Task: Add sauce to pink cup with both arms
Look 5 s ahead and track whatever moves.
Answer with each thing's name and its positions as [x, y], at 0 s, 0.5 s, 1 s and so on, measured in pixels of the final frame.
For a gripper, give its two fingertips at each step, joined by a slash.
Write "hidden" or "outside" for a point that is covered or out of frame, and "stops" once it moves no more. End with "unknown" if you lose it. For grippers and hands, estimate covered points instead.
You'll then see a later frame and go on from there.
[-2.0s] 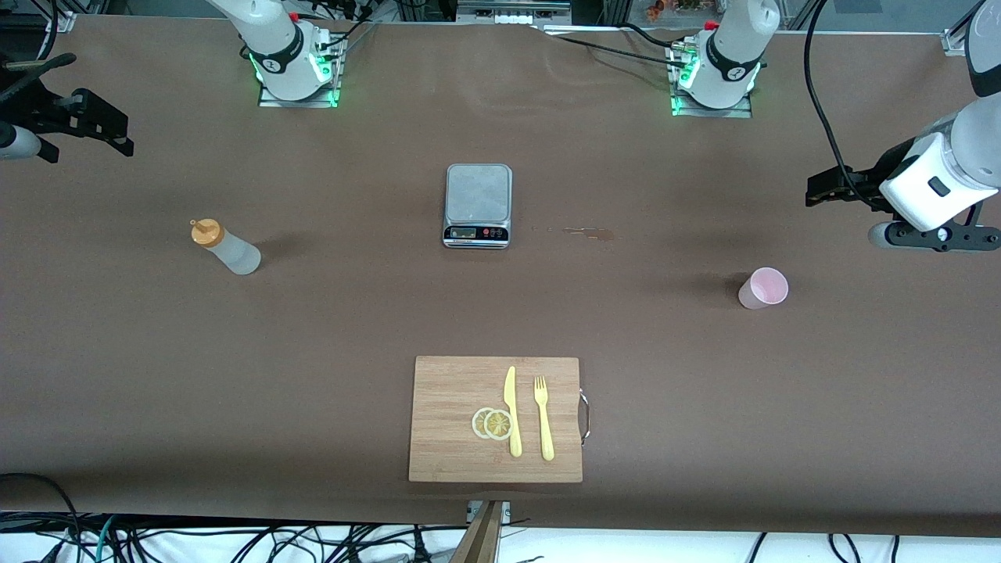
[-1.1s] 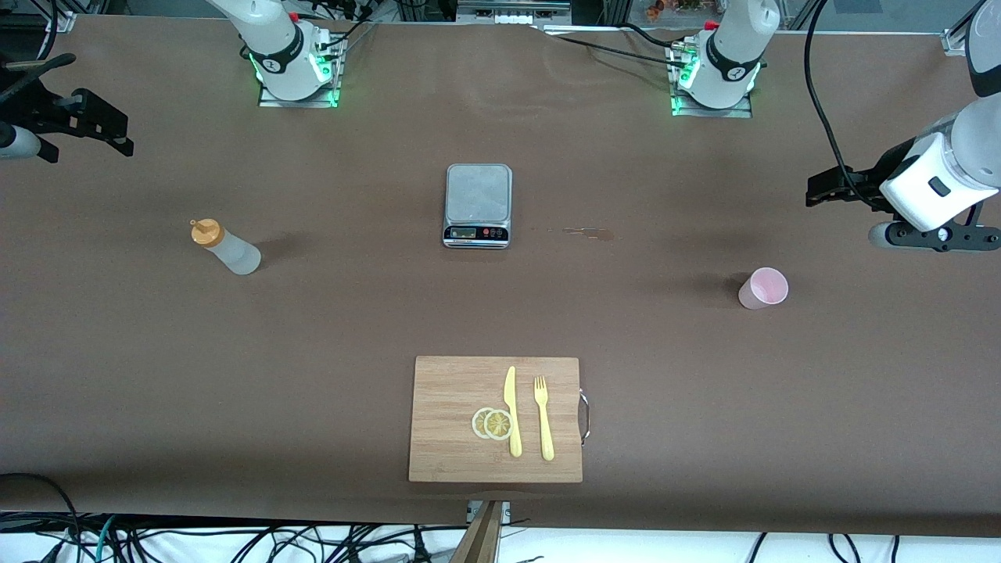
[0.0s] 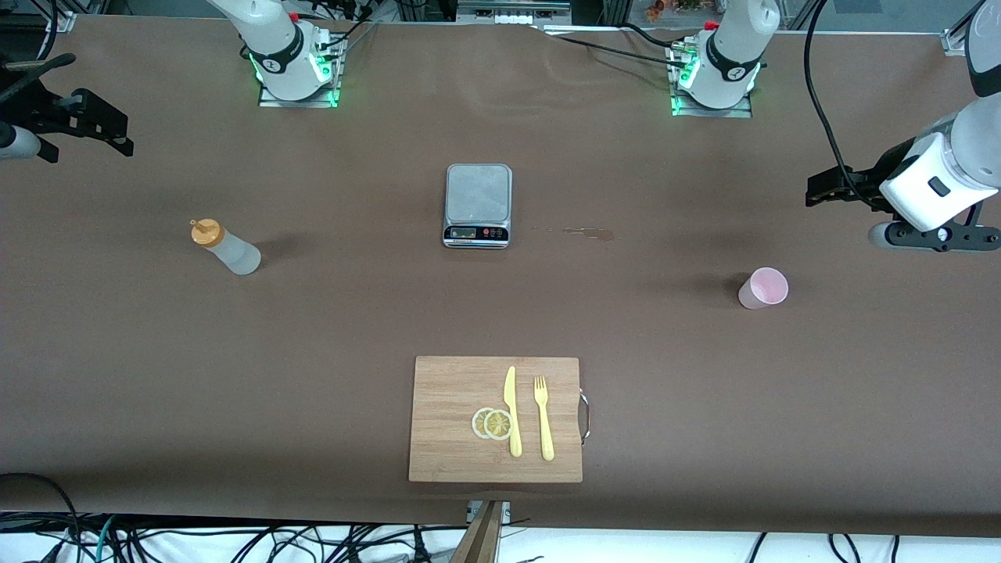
robot's left gripper: [810, 199]/[869, 203] [809, 199]/[869, 203] [809, 199]/[869, 203] [811, 205]/[870, 208] [789, 232]/[842, 233] [797, 270]/[845, 275] [781, 289]/[825, 295] [772, 287]/[814, 293] [767, 281]/[806, 286] [772, 285]/[793, 288] [783, 290]/[784, 291]

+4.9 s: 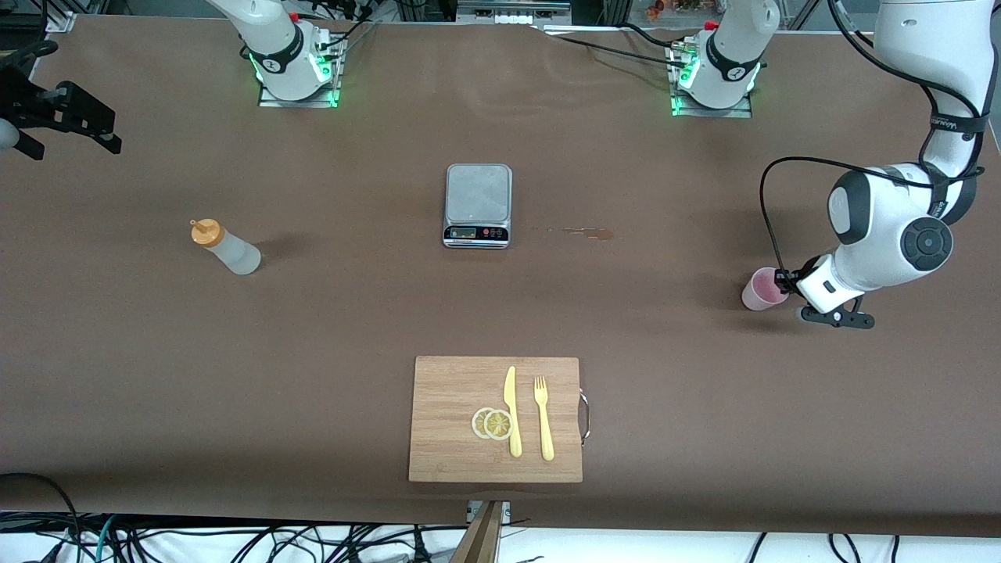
pink cup: [765, 289] [671, 265] [577, 240] hidden hidden hidden [482, 192] stops
robot's left gripper: [783, 289]/[784, 289] [738, 294]/[740, 295] [605, 250]/[607, 250] [517, 203]/[519, 203] [499, 191]/[500, 191] [489, 192]/[504, 193] [538, 204]/[587, 207] [714, 230]/[769, 233] [825, 211]/[884, 217] [813, 185]/[871, 193] [805, 183]/[863, 191]
robot's right gripper: [44, 153]/[116, 148] [52, 154]/[122, 147] [88, 149]/[152, 137] [147, 149]/[206, 129] [146, 179]/[189, 139] [131, 213]/[152, 163] [134, 235]/[138, 186] [168, 253]/[162, 209] [202, 255]/[194, 217] [233, 256]/[226, 220] [252, 252]/[245, 217]

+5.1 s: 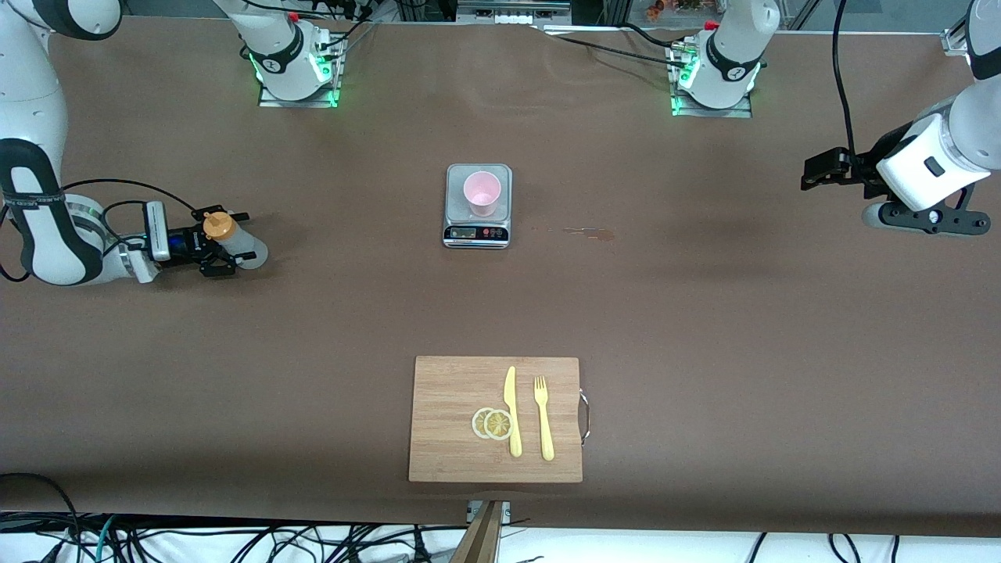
sauce bottle with orange cap: [236, 241] [246, 244] [253, 247] [283, 230] [327, 202] [364, 180] [383, 170] [402, 160] [413, 157] stops
robot's right gripper: [255, 252]/[248, 217] [273, 245]/[269, 228] [275, 253]/[273, 241] [303, 239]/[302, 225] [338, 216]/[338, 203] [373, 192]/[376, 180] [388, 179]/[391, 168] [400, 178]/[404, 167] [406, 175]/[409, 165] stops

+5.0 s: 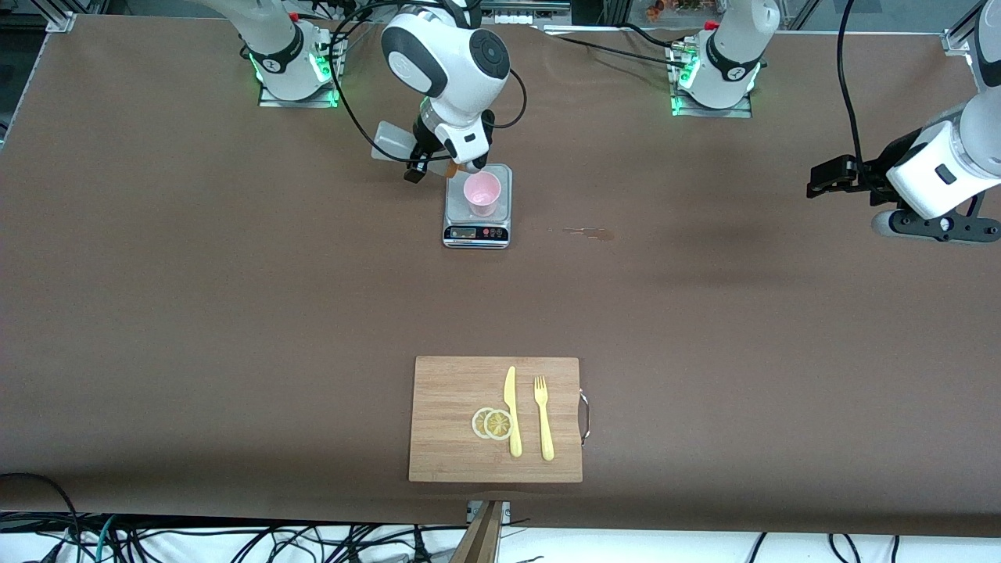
sauce bottle with orange cap: [419, 153] [413, 158] [380, 167] [334, 194] [311, 218] [296, 240] [282, 263] [261, 266] stops
robot's right gripper: [408, 169]/[411, 159] [406, 173]/[409, 163] [381, 183]/[384, 171] [341, 207]/[341, 194] [311, 249]/[308, 236] [313, 262]/[310, 251] [309, 265]/[306, 253] [284, 265]/[280, 252] [263, 275]/[253, 241] [217, 279]/[201, 244] [152, 280]/[139, 233]

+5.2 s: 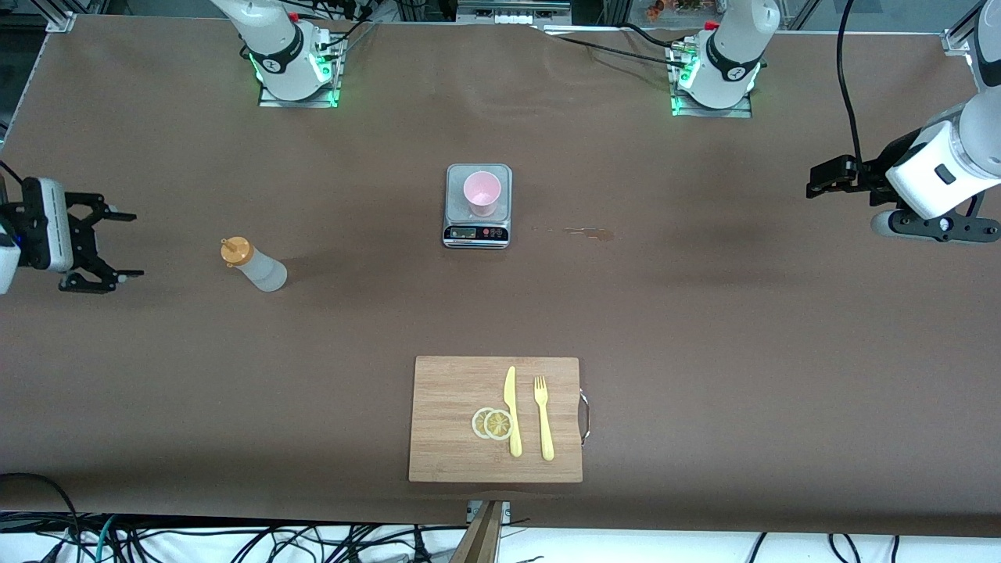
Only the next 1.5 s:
robot's right gripper: [140, 272]/[134, 220] [109, 218]/[134, 164] [109, 191]/[157, 152] [100, 167]/[162, 143]

